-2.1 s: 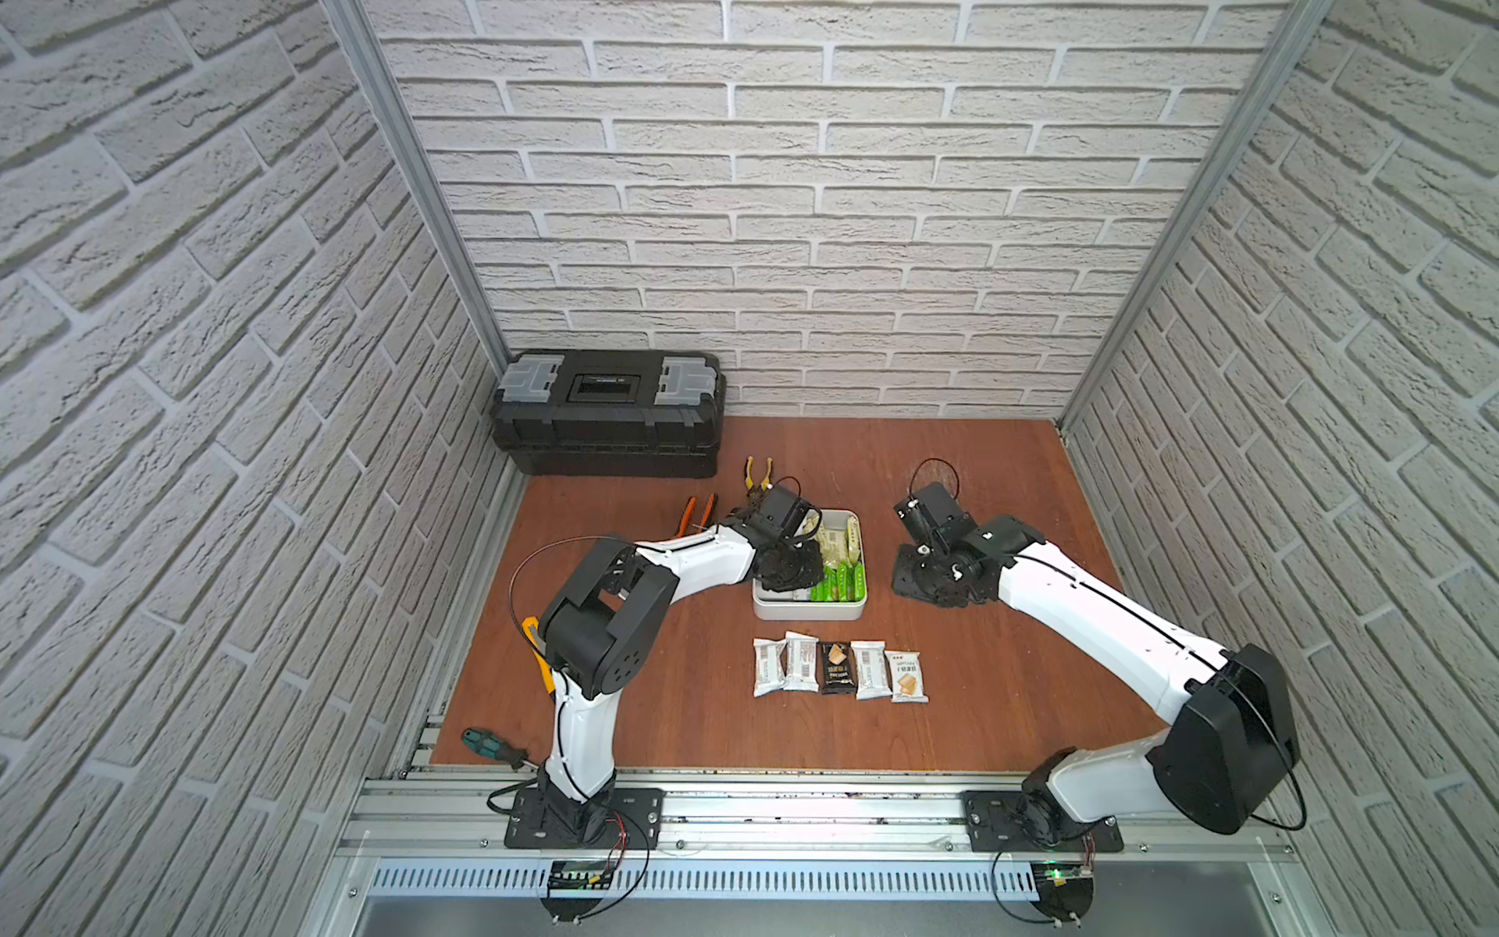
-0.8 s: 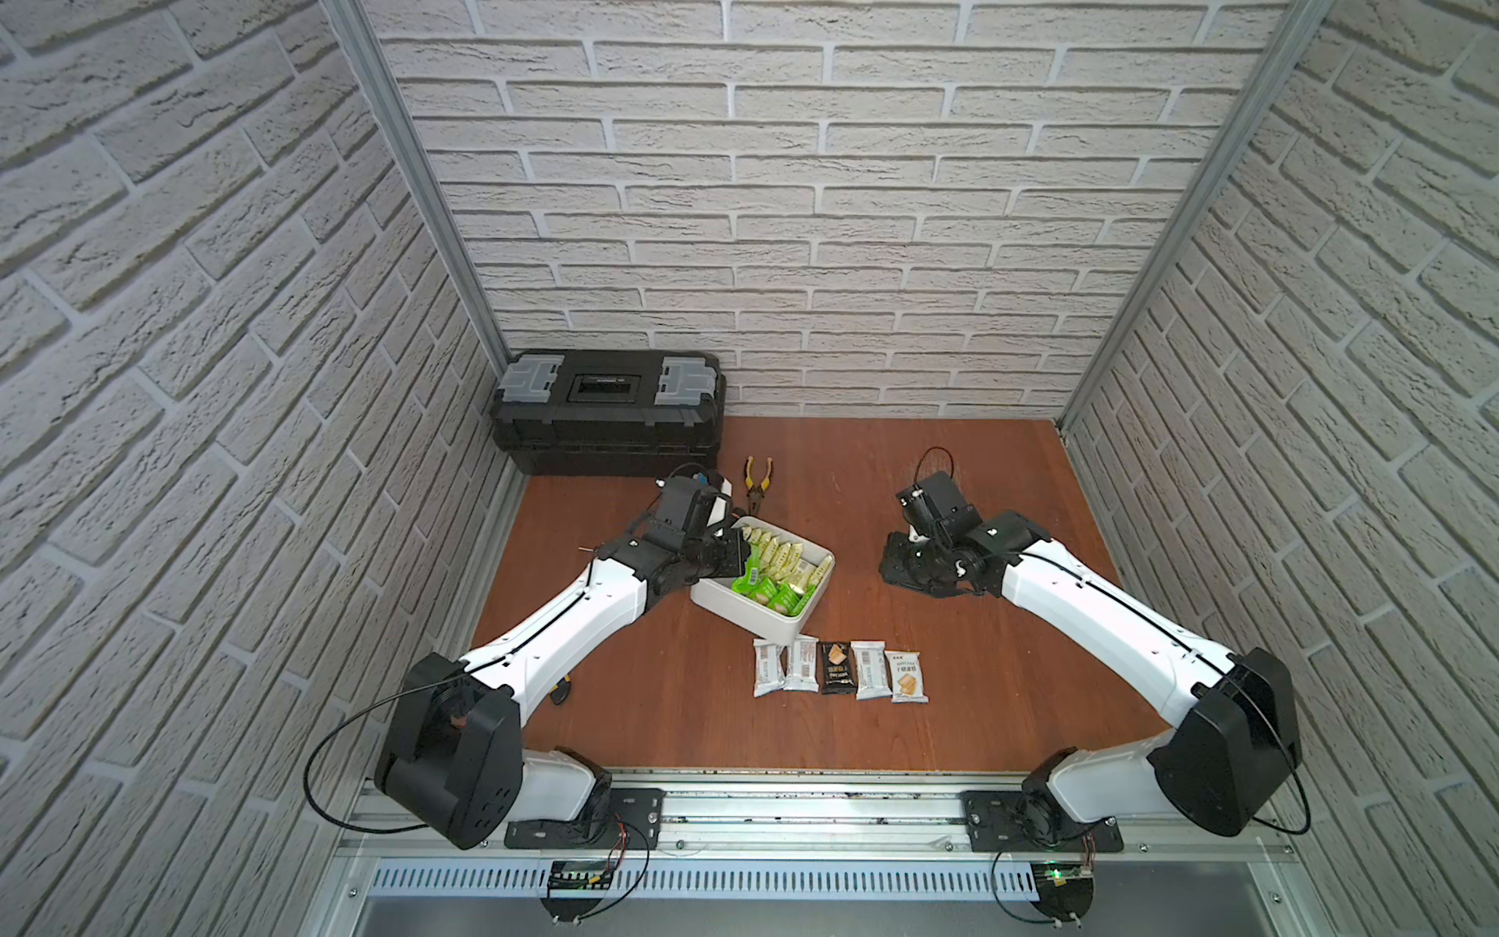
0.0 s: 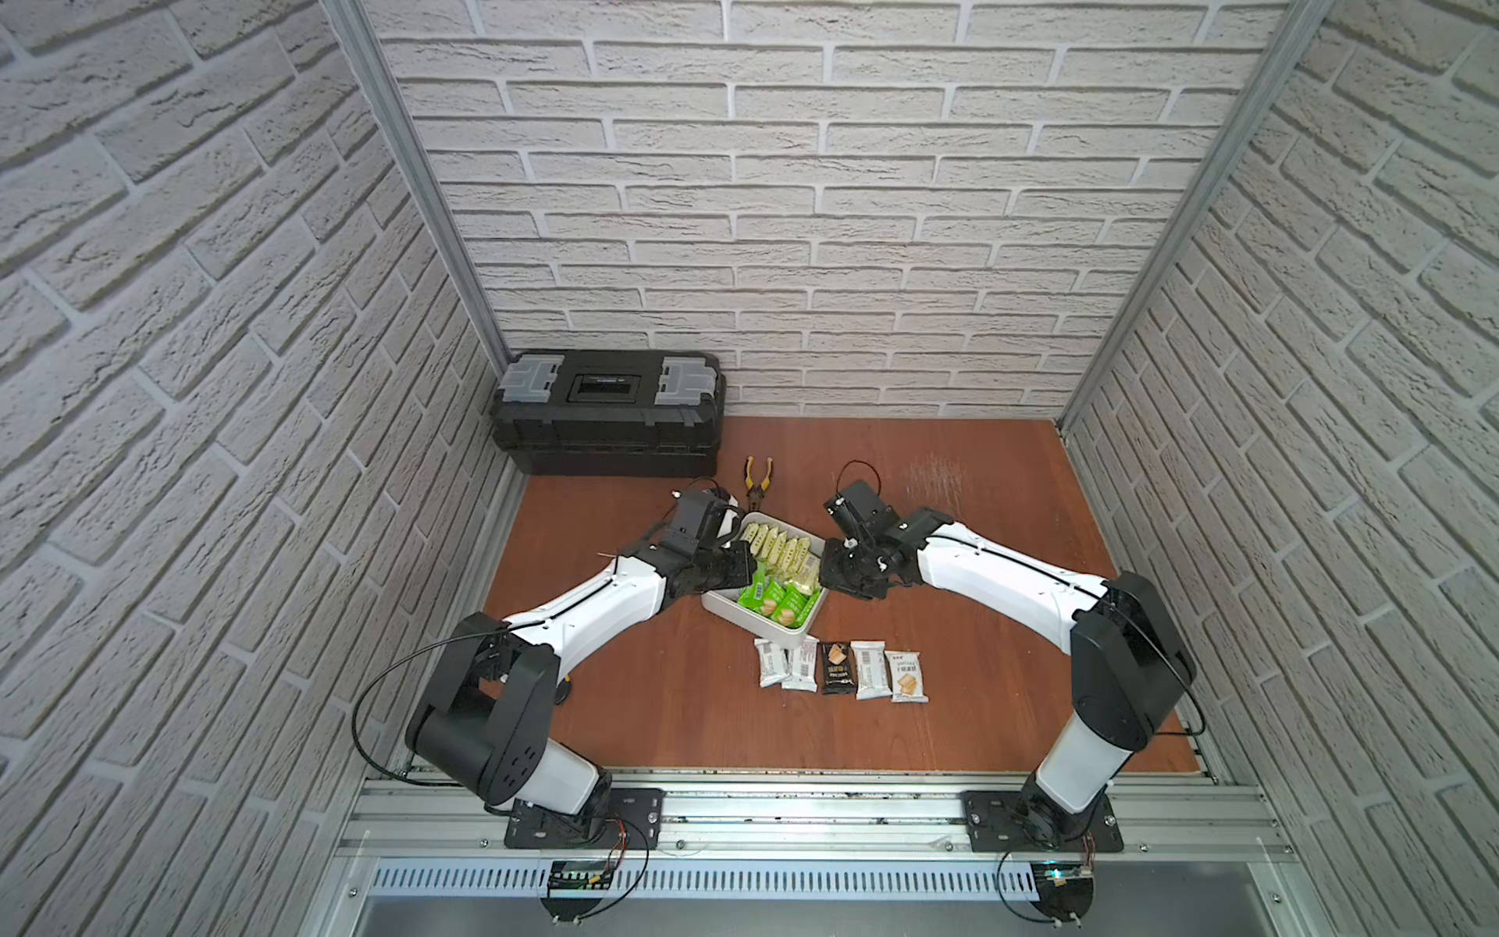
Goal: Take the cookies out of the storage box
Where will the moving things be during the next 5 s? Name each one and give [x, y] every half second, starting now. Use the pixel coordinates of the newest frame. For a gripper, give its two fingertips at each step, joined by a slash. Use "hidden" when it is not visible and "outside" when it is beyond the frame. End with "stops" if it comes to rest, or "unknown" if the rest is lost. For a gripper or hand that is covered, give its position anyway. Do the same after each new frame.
green cookie packet: [754, 588] [755, 587] [761, 568] [751, 562] [731, 622] [734, 647] [737, 663] stops
green cookie packet: [771, 597] [771, 598] [779, 607] [801, 581] stops
white cookie packet: hidden hidden [756, 605] [780, 577] stops
green cookie packet: [789, 607] [790, 607] [802, 610] [822, 584] stops
robot's left gripper: [750, 569]/[757, 568] [751, 568]/[758, 567] [755, 547]/[762, 546] [743, 547]/[750, 545] [721, 609]/[728, 607] [721, 644]/[727, 643] [731, 650]/[744, 647] [686, 626]/[719, 614] [688, 599]/[715, 578] [697, 594]/[723, 572] [702, 588]/[727, 569]
robot's right gripper: [821, 578]/[839, 584] [820, 585]/[827, 587] [829, 581]/[830, 581] [848, 556]/[849, 556] [839, 552]/[855, 555] [858, 552]/[875, 556] [864, 568]/[880, 572] [860, 563]/[875, 567] [792, 565]/[813, 565] [779, 583]/[807, 584] [787, 580]/[817, 581]

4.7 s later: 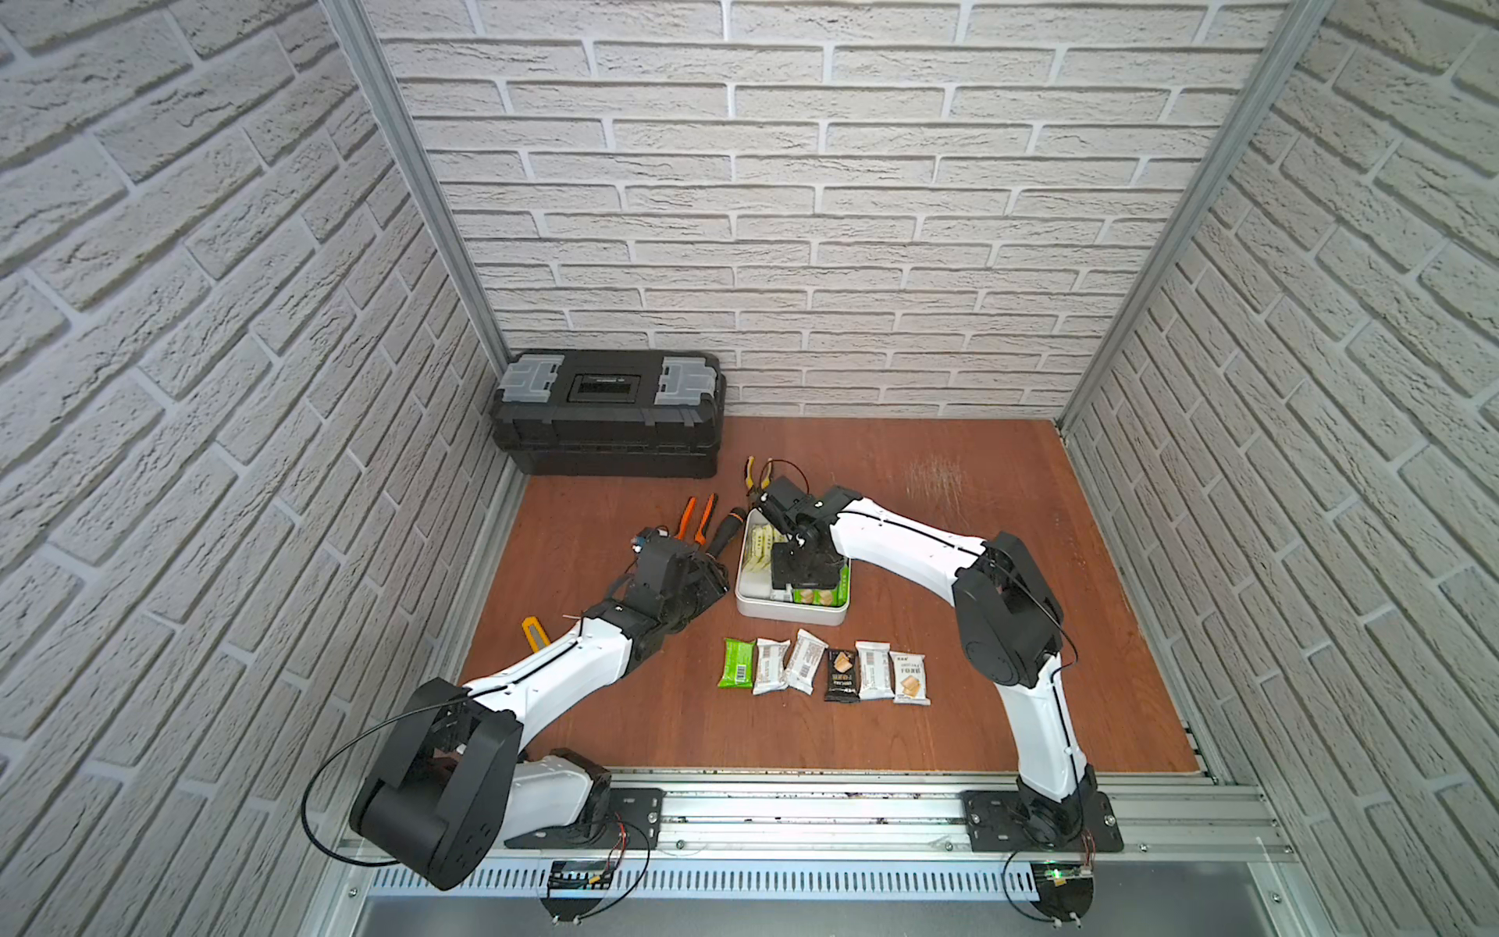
green cookie packet: [803, 586] [803, 586] [806, 586] [810, 585] [818, 581] [872, 590] [897, 622] stops
robot's left gripper: [700, 593]/[726, 572] [702, 588]/[727, 570] [700, 586]/[724, 569] [699, 586]/[722, 569] [698, 581]/[721, 564] [706, 576]/[730, 562] [714, 570]/[739, 557] [729, 563]/[756, 553] [762, 566]/[790, 564] [769, 580]/[805, 585] [773, 583]/[804, 590]
robot's right gripper: [780, 583]/[810, 584] [788, 581]/[816, 581] [797, 581]/[815, 580] [809, 576]/[817, 576] [802, 560]/[809, 561] [874, 568]/[882, 570] [892, 607]/[900, 607] [875, 605]/[896, 606] [895, 588]/[915, 593] [908, 600]/[928, 606] [911, 605]/[932, 613]

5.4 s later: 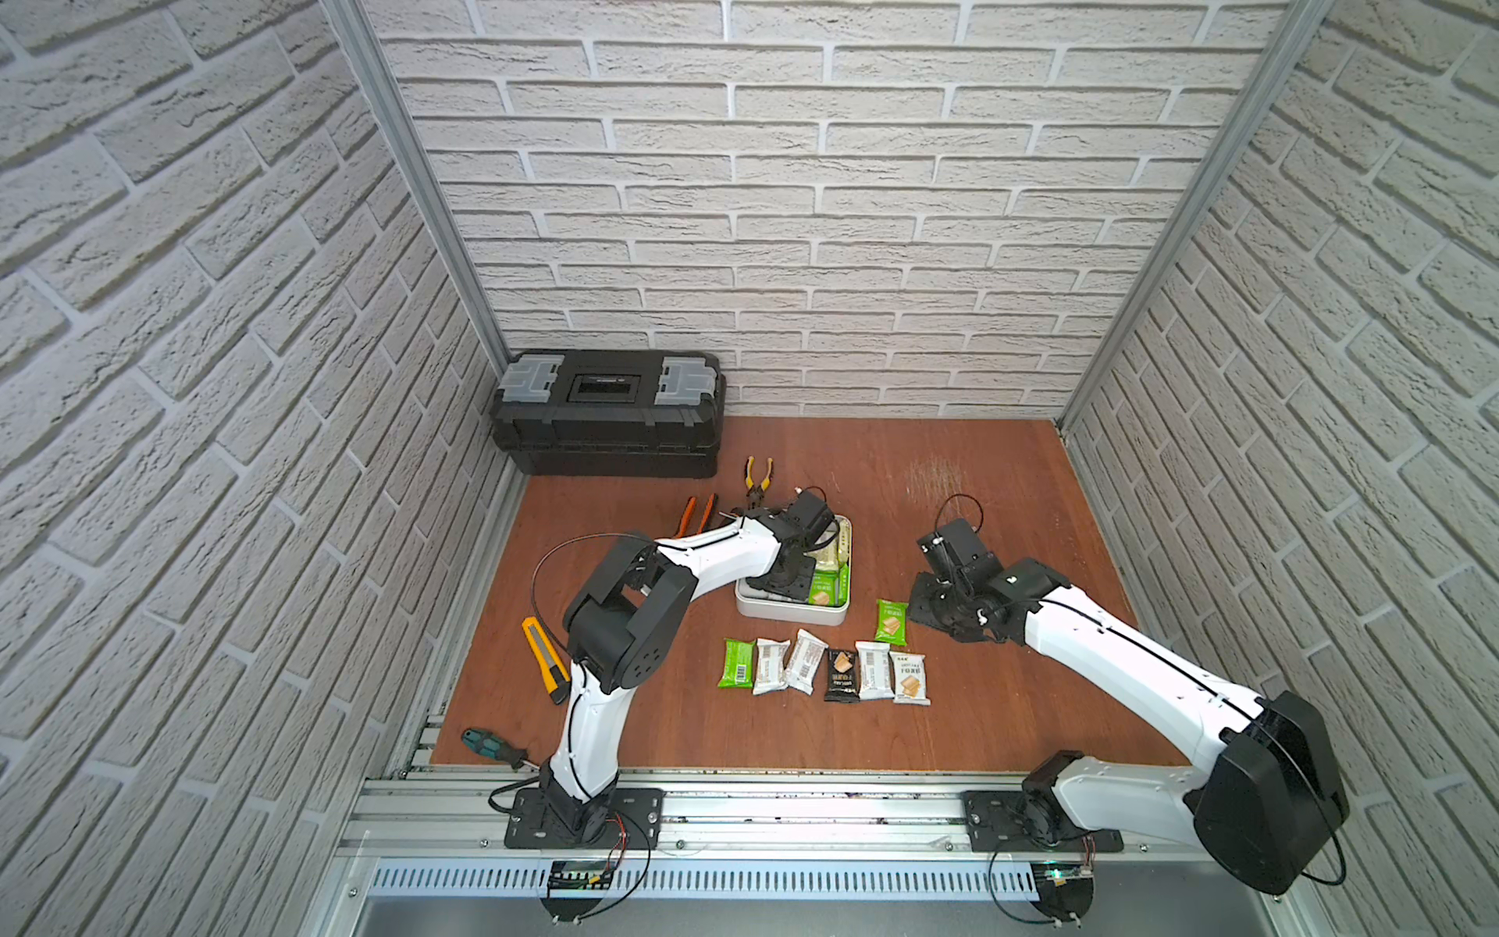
white cookie packet: hidden hidden [782, 579] [732, 605] [692, 656] [706, 667] stops
robot's left gripper: [772, 582]/[798, 587] [774, 580]/[796, 585] [777, 559]/[799, 564] [734, 565]/[758, 569] [681, 646]/[704, 647] [694, 652]/[724, 654] [682, 610]/[719, 606] [664, 594]/[693, 576] [655, 593]/[682, 573] stops
robot's right gripper: [913, 605]/[933, 612] [914, 605]/[934, 613] [914, 605]/[934, 612] [910, 605]/[929, 612] [900, 605]/[919, 611] [899, 600]/[918, 607] [886, 581]/[905, 587] [823, 551]/[841, 554] [800, 544]/[814, 546] [811, 547]/[825, 549] [813, 551]/[815, 551]

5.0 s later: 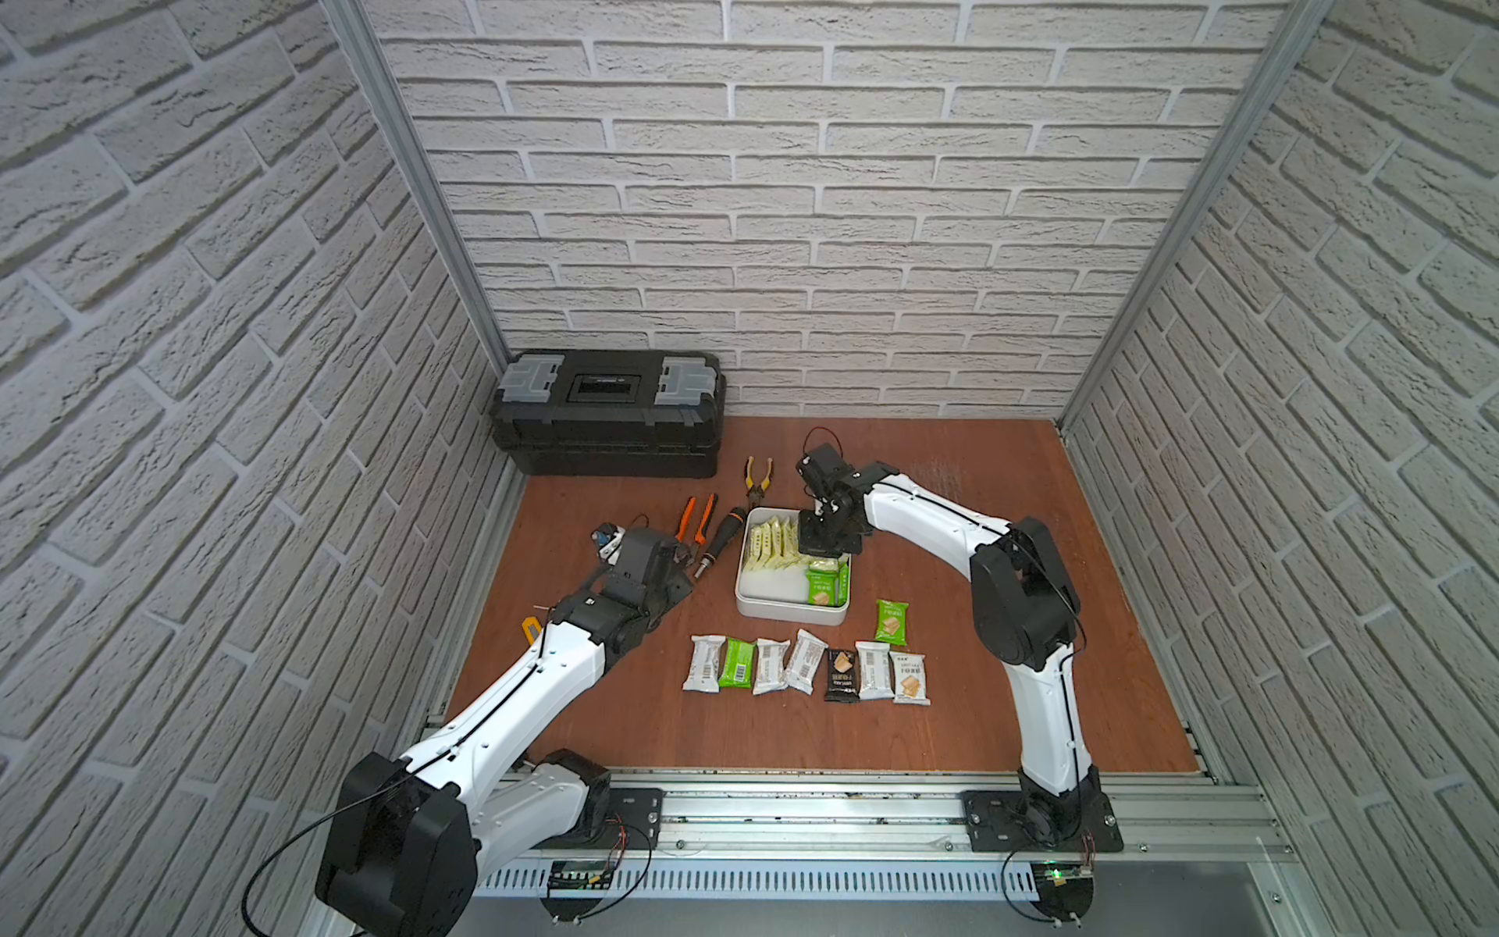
pale yellow cookie packet: hidden [810, 541] [851, 559] [876, 579] [862, 583] stops
robot's left gripper: [655, 591]/[678, 572] [654, 590]/[678, 572] [665, 587]/[690, 571] [676, 584]/[702, 570] [682, 585]/[707, 571] [719, 564]/[751, 555] [767, 567]/[802, 568] [793, 577]/[827, 580] [799, 586]/[838, 590] [797, 578]/[829, 583] [777, 579]/[811, 585]
robot's right gripper: [813, 551]/[815, 551] [818, 547]/[818, 547] [859, 539]/[860, 539] [882, 589]/[883, 589] [861, 595]/[862, 595] [872, 597]/[886, 600] [910, 598]/[922, 601] [929, 618]/[942, 622] stops

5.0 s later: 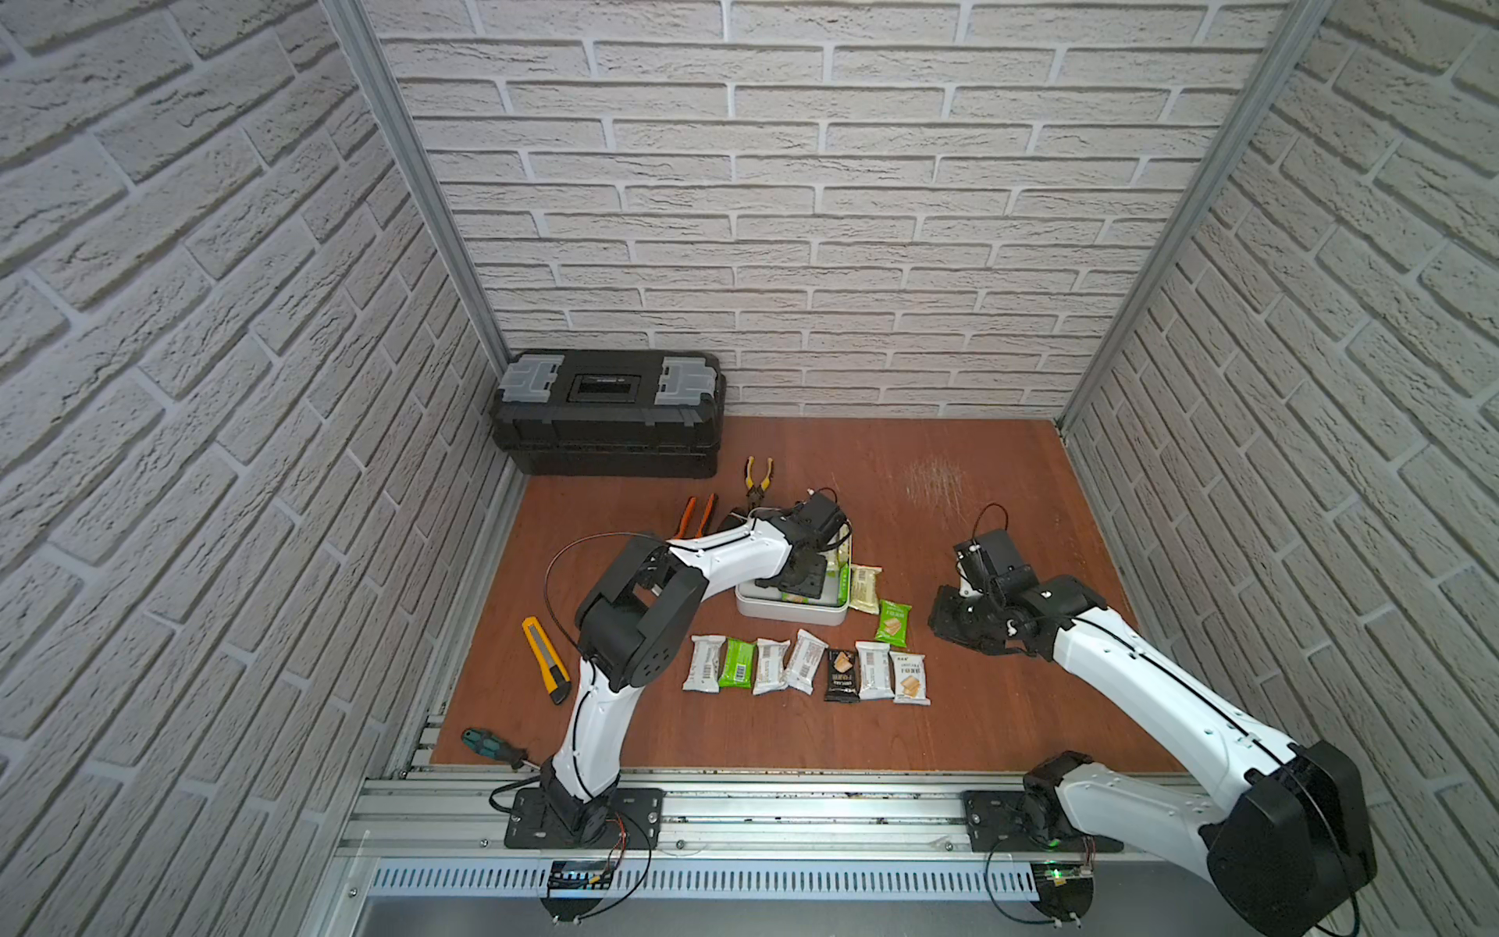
green cookie packet: [799, 590] [794, 590] [792, 590] [787, 583] [750, 581] [696, 612] stops
robot's left gripper: [777, 579]/[811, 585] [782, 581]/[807, 585] [784, 581]/[805, 585] [783, 561]/[804, 565] [732, 545]/[754, 546] [685, 589]/[706, 587] [696, 597]/[718, 596] [686, 588]/[720, 583] [659, 594]/[688, 577] [637, 607]/[663, 583] [629, 614]/[654, 589]
robot's right gripper: [930, 622]/[943, 626] [928, 620]/[940, 625] [928, 620]/[940, 625] [928, 620]/[940, 625] [927, 621]/[939, 625] [920, 618]/[932, 622] [917, 606]/[929, 611] [898, 579]/[912, 584] [812, 548]/[825, 551] [751, 541]/[765, 543] [749, 544]/[763, 547]

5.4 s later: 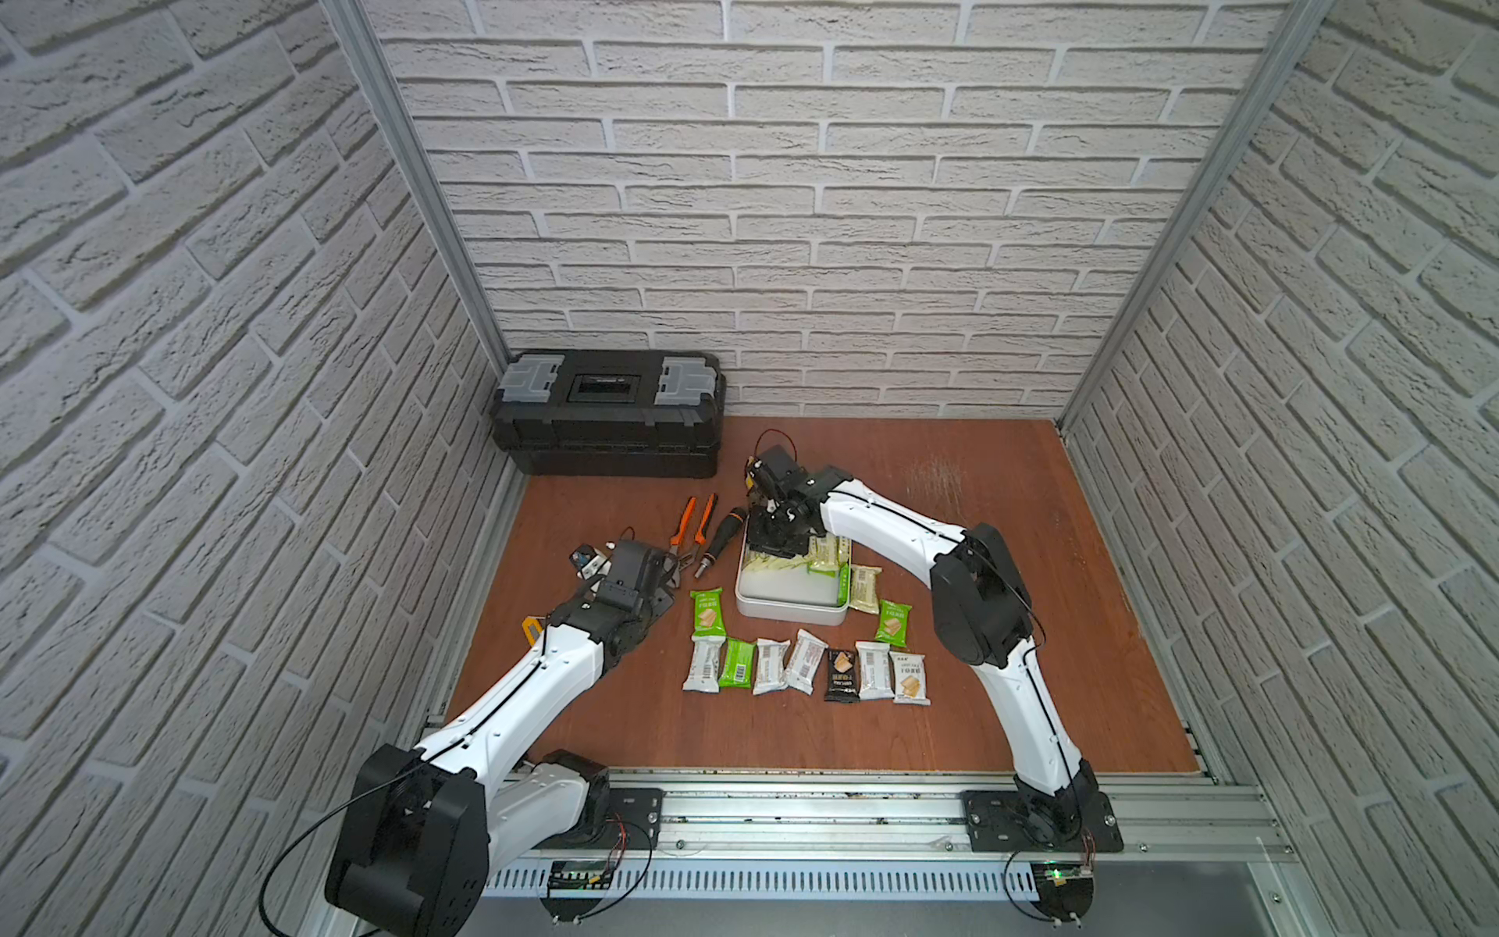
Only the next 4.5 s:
pale yellow cookie packet: [759, 546] [759, 546] [759, 546] [759, 546] [771, 546] [848, 561] [899, 573] stops
robot's left gripper: [630, 614]/[655, 590] [631, 614]/[656, 590] [631, 613]/[656, 589] [632, 613]/[656, 590] [634, 613]/[659, 590] [651, 605]/[676, 584] [676, 587]/[703, 571] [708, 570]/[739, 561] [736, 560]/[770, 560] [753, 545]/[782, 548]
robot's right gripper: [751, 546]/[765, 550] [750, 543]/[766, 547] [758, 547]/[764, 548] [760, 548]/[760, 548] [782, 544]/[783, 544] [874, 559]/[874, 560] [907, 573]/[908, 573] [903, 578]/[905, 578] [912, 557]/[930, 562] [933, 588]/[952, 595]

